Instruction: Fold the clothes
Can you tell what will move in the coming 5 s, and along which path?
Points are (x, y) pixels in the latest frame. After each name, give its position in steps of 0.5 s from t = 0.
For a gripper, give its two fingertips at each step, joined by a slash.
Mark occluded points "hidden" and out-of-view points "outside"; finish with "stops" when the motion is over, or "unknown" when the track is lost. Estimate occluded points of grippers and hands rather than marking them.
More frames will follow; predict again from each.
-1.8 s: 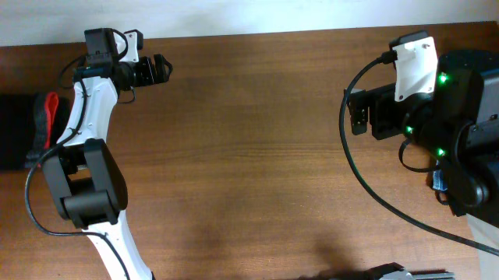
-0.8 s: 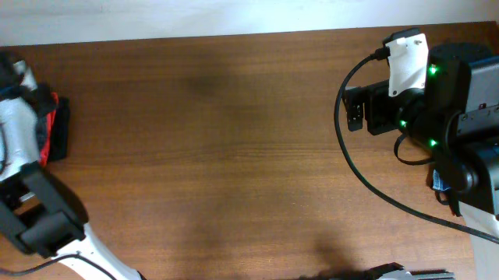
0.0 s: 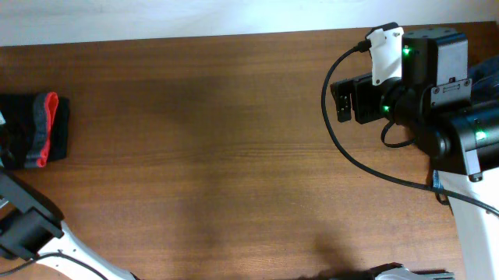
folded black garment with red and grey waistband: (31, 130) (32, 127) (51, 104) (75, 89) (81, 87) stops
robot's left gripper: (21, 137)/(21, 137) (33, 136)/(33, 136) (56, 109)/(56, 109) (80, 95)/(80, 95) (86, 92)/(86, 92) (86, 92)/(86, 92) (86, 93)/(86, 93) (84, 84)/(84, 84) (100, 88)/(100, 88) (164, 62)/(170, 61) (153, 61)/(183, 57)
robot's right gripper: (331, 87)/(378, 73) (328, 87)/(375, 73) (324, 87)/(369, 73) (324, 87)/(369, 73) (324, 87)/(369, 73) (324, 87)/(369, 73) (324, 87)/(369, 73) (324, 87)/(369, 73) (324, 87)/(369, 73) (331, 87)/(379, 73) (339, 90)/(390, 74)

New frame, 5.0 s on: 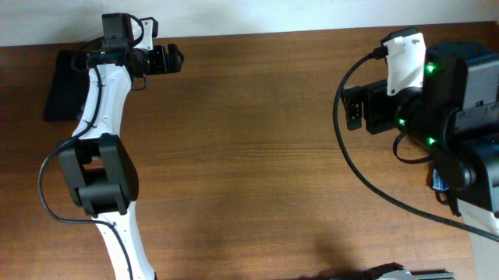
robot's left gripper: (153, 61)/(183, 57) (153, 61)/(183, 57) (153, 61)/(183, 57) (152, 61)/(183, 57) (152, 61)/(183, 57) (152, 61)/(183, 57) (152, 61)/(183, 57) (152, 61)/(183, 57) (153, 64)/(184, 59) (188, 9)/(233, 22) (135, 46)/(195, 67)
robot's right gripper: (339, 90)/(390, 74) (369, 103)/(430, 85) (402, 148)/(473, 136) (375, 153)/(430, 147) (355, 158)/(400, 153) (341, 169)/(381, 165) stops

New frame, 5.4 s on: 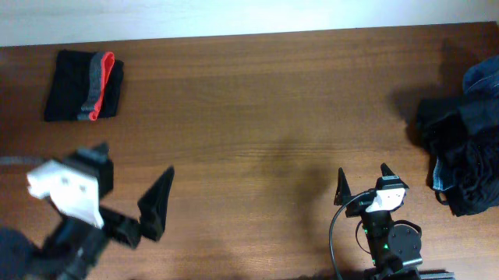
robot's left gripper: (111, 145)/(171, 164) (119, 155)/(170, 162) (108, 163)/(158, 164) (117, 171)/(162, 170) (121, 182)/(163, 178) stops

